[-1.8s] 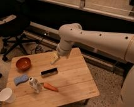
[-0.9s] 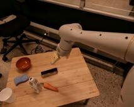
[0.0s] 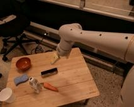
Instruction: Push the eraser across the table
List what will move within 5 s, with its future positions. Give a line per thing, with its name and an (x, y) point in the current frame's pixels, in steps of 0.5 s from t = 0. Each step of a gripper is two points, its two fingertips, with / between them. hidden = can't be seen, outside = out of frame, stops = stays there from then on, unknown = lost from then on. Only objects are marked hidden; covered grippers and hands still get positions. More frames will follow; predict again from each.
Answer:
robot's right gripper: (52, 64)/(65, 57) (52, 64)/(65, 57) (52, 64)/(65, 57) (52, 64)/(65, 57) (52, 64)/(65, 57) (52, 64)/(65, 57) (52, 64)/(65, 58) (51, 64)/(65, 58) (51, 64)/(65, 58) (50, 65)/(62, 58) (52, 70)/(60, 61)

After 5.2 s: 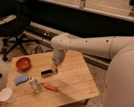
black and white eraser: (49, 72) (49, 72) (49, 72) (49, 72) (49, 72) (49, 72) (49, 72) (49, 72) (49, 72) (49, 70) (49, 68)
robot's right gripper: (52, 71)/(58, 65) (52, 72)/(52, 71) (50, 74)/(51, 73) (50, 76)/(50, 75) (52, 75)/(52, 74) (52, 75)/(53, 74) (52, 76)/(52, 74) (50, 76)/(50, 75) (48, 76)/(49, 75) (47, 72)/(48, 72) (47, 69)/(47, 69)

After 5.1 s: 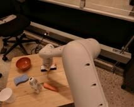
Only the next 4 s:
black and white eraser: (49, 68) (49, 68) (49, 68) (49, 68) (49, 66) (48, 64) (48, 62) (46, 60) (45, 59)
robot's right gripper: (47, 69)/(47, 69) (47, 71)/(48, 70) (46, 73)/(46, 72) (47, 72)/(48, 72) (48, 70)/(49, 69) (48, 67)/(48, 67) (47, 65)/(48, 64) (46, 63)/(47, 62) (44, 61)/(44, 61)

